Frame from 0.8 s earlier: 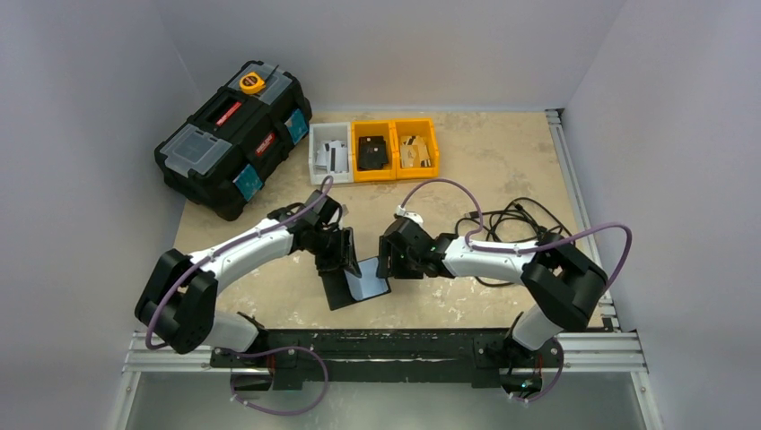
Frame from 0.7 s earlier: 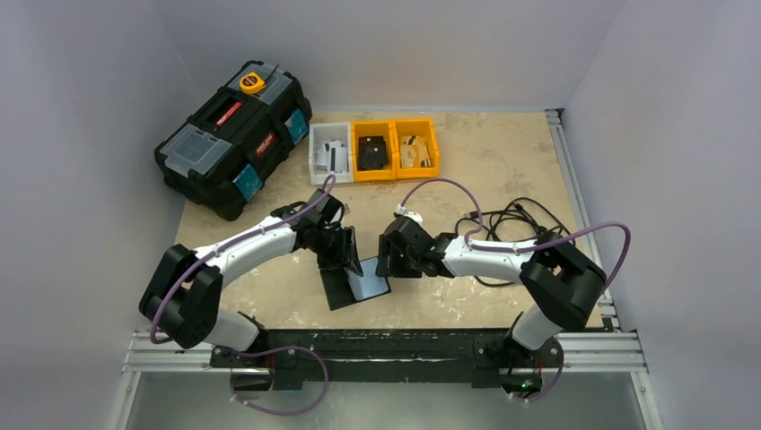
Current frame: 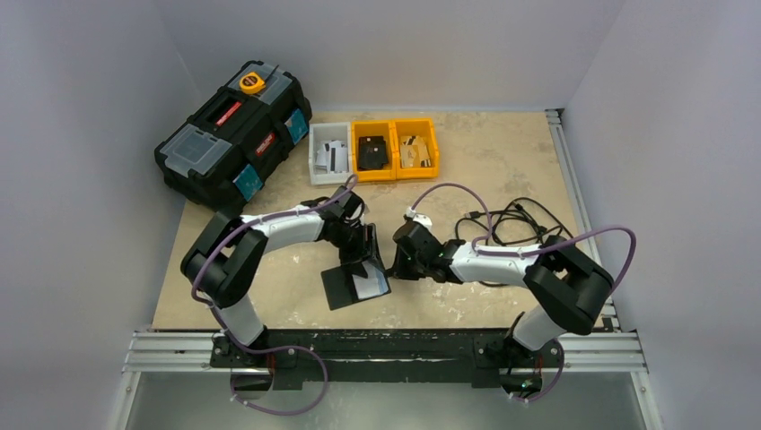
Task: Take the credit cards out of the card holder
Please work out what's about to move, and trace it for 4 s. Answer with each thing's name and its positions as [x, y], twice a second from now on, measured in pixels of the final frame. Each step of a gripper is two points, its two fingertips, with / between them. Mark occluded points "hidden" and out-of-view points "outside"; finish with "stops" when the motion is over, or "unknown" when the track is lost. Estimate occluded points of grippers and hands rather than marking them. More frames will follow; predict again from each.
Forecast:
black card holder: [356, 284] [361, 282] [361, 282] [368, 278] [372, 275] stops
robot's left gripper: [368, 275]/[384, 269] [351, 266]/[371, 261] [322, 290]/[348, 282] [344, 285]/[354, 280] [357, 268]/[371, 263] [366, 273]/[385, 266] [371, 274]/[391, 264] [366, 271]/[390, 261] [353, 238]/[385, 233]
robot's right gripper: [392, 273]/[394, 273] [399, 279]/[401, 280] [399, 279]/[401, 279] [400, 278]/[401, 278] [395, 276]/[397, 276] [395, 275]/[397, 275] [393, 273]/[398, 273] [392, 269]/[403, 270] [385, 244]/[418, 248]

